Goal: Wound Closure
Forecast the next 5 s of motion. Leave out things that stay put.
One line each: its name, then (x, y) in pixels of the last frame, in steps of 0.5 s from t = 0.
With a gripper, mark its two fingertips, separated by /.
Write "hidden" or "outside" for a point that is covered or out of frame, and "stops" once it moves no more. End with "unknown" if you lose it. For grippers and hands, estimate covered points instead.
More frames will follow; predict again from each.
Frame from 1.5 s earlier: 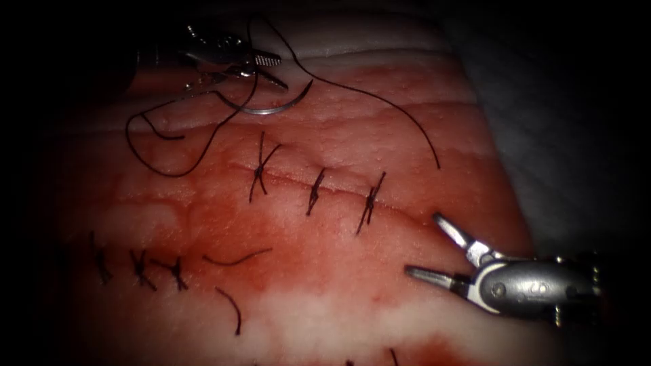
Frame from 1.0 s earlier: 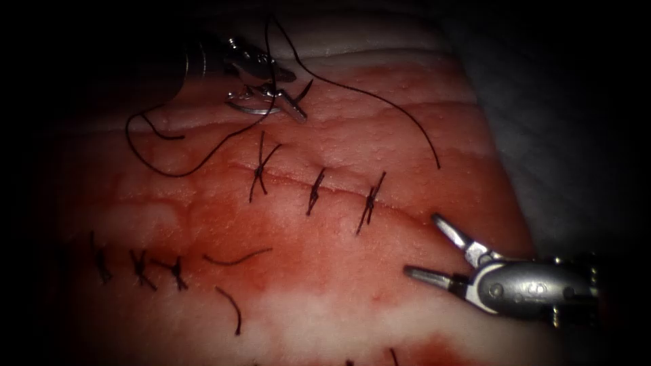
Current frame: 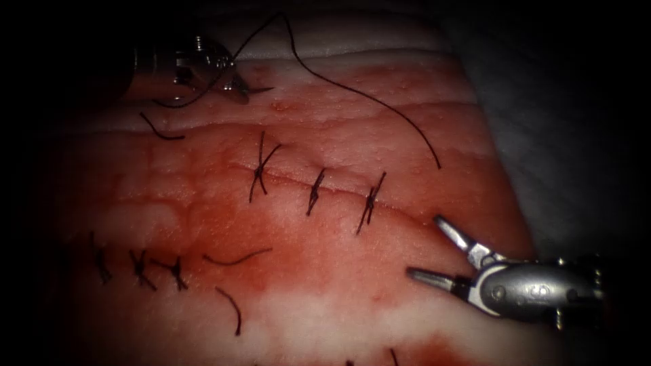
curved suture needle: (226, 83) (246, 110) (266, 137) (296, 199) (301, 207) (307, 212) (309, 219) (310, 222) (311, 224) (310, 224) (341, 178)
black suture thread: (295, 79) (285, 116) (275, 153) (275, 193) (284, 200) (292, 204) (293, 207) (294, 208) (294, 210) (292, 208) (325, 183)
left gripper: (248, 96)/(246, 102) (280, 139)/(277, 147) (311, 182)/(307, 193) (330, 250)/(323, 263) (331, 266)/(323, 280) (337, 276)/(328, 291) (338, 283)/(329, 297) (340, 287)/(331, 301) (341, 289)/(332, 303) (352, 255)/(309, 318) (353, 235)/(296, 325)
right gripper: (436, 218)/(408, 272) (447, 156)/(424, 214) (457, 94)/(439, 156) (447, 48)/(435, 99) (396, 116)/(394, 162) (344, 160)/(348, 199) (315, 171)/(324, 203) (290, 182)/(300, 207) (278, 190)/(286, 209) (282, 195)/(285, 202) (320, 141)/(320, 150)

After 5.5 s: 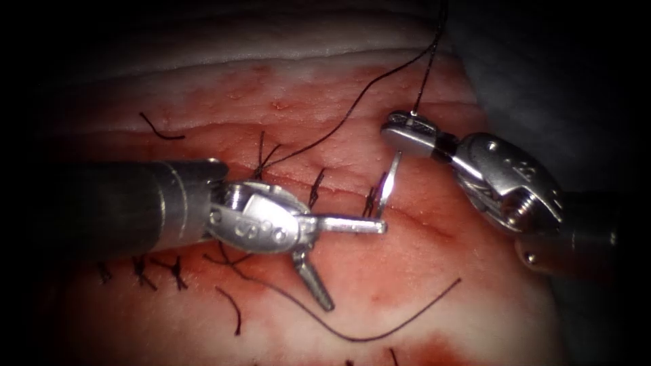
curved suture needle: (394, 169) (422, 164) (440, 160) (438, 158) (430, 158) (420, 167) (410, 182) (401, 197) (395, 214) (387, 222) (388, 227)
black suture thread: (346, 191) (373, 173) (393, 157) (393, 141) (384, 134) (379, 142) (371, 157) (363, 172) (358, 182) (354, 187) (355, 188)
left gripper: (386, 228)/(331, 308) (407, 223)/(372, 290) (414, 227)/(396, 278) (397, 243)/(388, 281) (385, 253)/(377, 289) (384, 256)/(377, 289) (382, 257)/(374, 291) (380, 258)/(372, 292) (378, 259)/(369, 293) stops
right gripper: (388, 118)/(381, 130) (421, 115)/(414, 126) (441, 114)/(433, 125) (439, 114)/(429, 129) (430, 117)/(420, 132) (419, 130)/(410, 146) (410, 151)/(401, 166) (402, 173)/(393, 187) (394, 190)/(384, 204) (385, 202)/(374, 216) (383, 209)/(373, 224)

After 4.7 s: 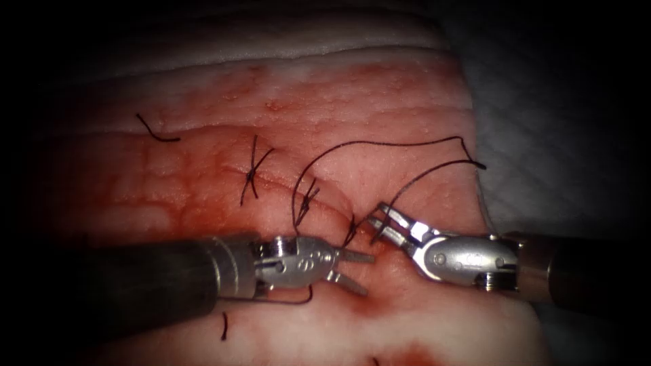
curved suture needle: (382, 224) (391, 230) (409, 197) (396, 192) (390, 199) (393, 204) (396, 209) (397, 205) (387, 212) (379, 232) (394, 228)
black suture thread: (352, 188) (357, 188) (368, 158) (355, 136) (352, 131) (354, 135) (357, 139) (362, 140) (366, 145) (360, 157) (353, 170)
right gripper: (380, 205)/(370, 220) (385, 211)/(375, 226) (396, 177)/(388, 192) (385, 153)/(379, 166) (376, 160)/(371, 173) (380, 160)/(372, 182) (384, 159)/(373, 190) (385, 155)/(375, 180) (377, 168)/(372, 178) (375, 185)/(369, 199) (407, 164)/(400, 187)

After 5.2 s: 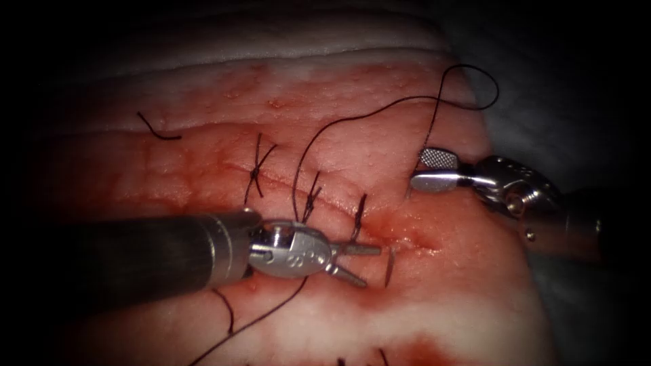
curved suture needle: (401, 226) (404, 224) (406, 225) (403, 235) (396, 258) (394, 227) (409, 139) (410, 191) (414, 205) (419, 216) (422, 222)
black suture thread: (351, 175) (386, 177) (402, 176) (388, 173) (373, 180) (368, 198) stops
left gripper: (380, 250)/(366, 284) (398, 248)/(385, 280) (408, 250)/(399, 275) (405, 263)/(401, 276) (396, 285)/(389, 299) (391, 248)/(382, 268) (408, 168)/(404, 189) (408, 233)/(405, 248) (414, 245)/(411, 260) (421, 256)/(418, 270) (427, 221)/(412, 313)
right gripper: (420, 156)/(412, 182) (419, 161)/(414, 181) (422, 160)/(417, 179) (431, 149)/(424, 176) (435, 152)/(428, 178) (432, 161)/(426, 189) (440, 165)/(434, 192) (441, 181)/(440, 201) (423, 188)/(420, 201) (404, 205)/(403, 212) (403, 200)/(402, 206)

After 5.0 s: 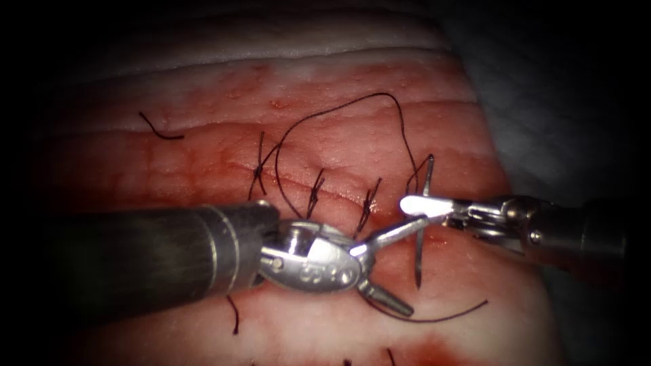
curved suture needle: (422, 222) (437, 220) (443, 215) (434, 206) (424, 202) (412, 207) (403, 217) (405, 219) (411, 214) stops
black suture thread: (366, 198) (367, 198) (367, 197) (365, 193) (361, 192) (353, 198) (341, 206) (335, 213) (339, 215) (343, 211) (346, 209)
left gripper: (427, 221)/(412, 313) (408, 230)/(401, 269) (397, 234)/(393, 242) (398, 233)/(392, 239) (398, 234)/(386, 243) (396, 235)/(377, 252) (393, 230)/(379, 251) (386, 250)/(380, 277) (380, 291)/(375, 314) (381, 290)/(377, 311) (382, 289)/(378, 309)
right gripper: (403, 200)/(402, 206) (419, 192)/(418, 199) (427, 182)/(425, 191) (421, 169)/(418, 179) (416, 157)/(412, 168) (411, 157)/(405, 170) (401, 174)/(393, 189) (399, 179)/(392, 193) (406, 172)/(400, 185) (407, 166)/(401, 179) (407, 164)/(401, 177)

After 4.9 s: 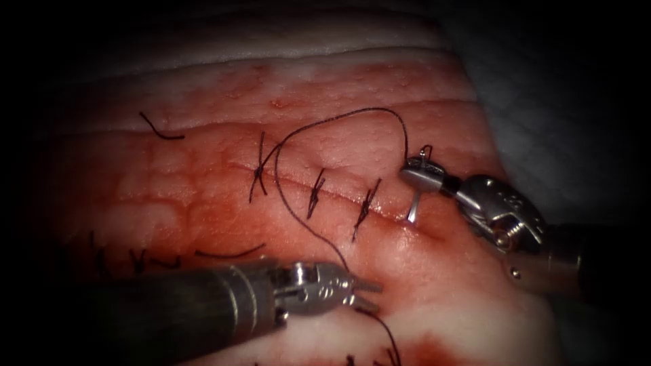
curved suture needle: (413, 211) (409, 218) (405, 224) (400, 238) (396, 253) (397, 248) (402, 230) (403, 231) (399, 250) (378, 280) (343, 291)
black suture thread: (346, 208) (345, 212) (344, 216) (345, 221) (345, 227) (349, 224) (356, 217) (357, 215) (356, 218) stops
left gripper: (382, 289)/(378, 309) (382, 291)/(378, 310) (381, 294)/(378, 311) (374, 282)/(368, 309) (367, 269)/(357, 306) (380, 264)/(370, 297) (406, 263)/(399, 285) (417, 264)/(412, 280) (415, 271)/(411, 284) (391, 294)/(384, 310) (346, 323)/(336, 344)
right gripper: (408, 162)/(402, 175) (401, 175)/(396, 187) (395, 189)/(391, 199) (390, 199)/(388, 217) (385, 209)/(386, 234) (398, 208)/(401, 235) (423, 200)/(427, 224) (435, 199)/(438, 223) (436, 205)/(438, 227) (433, 211)/(434, 230) (424, 219)/(422, 244)

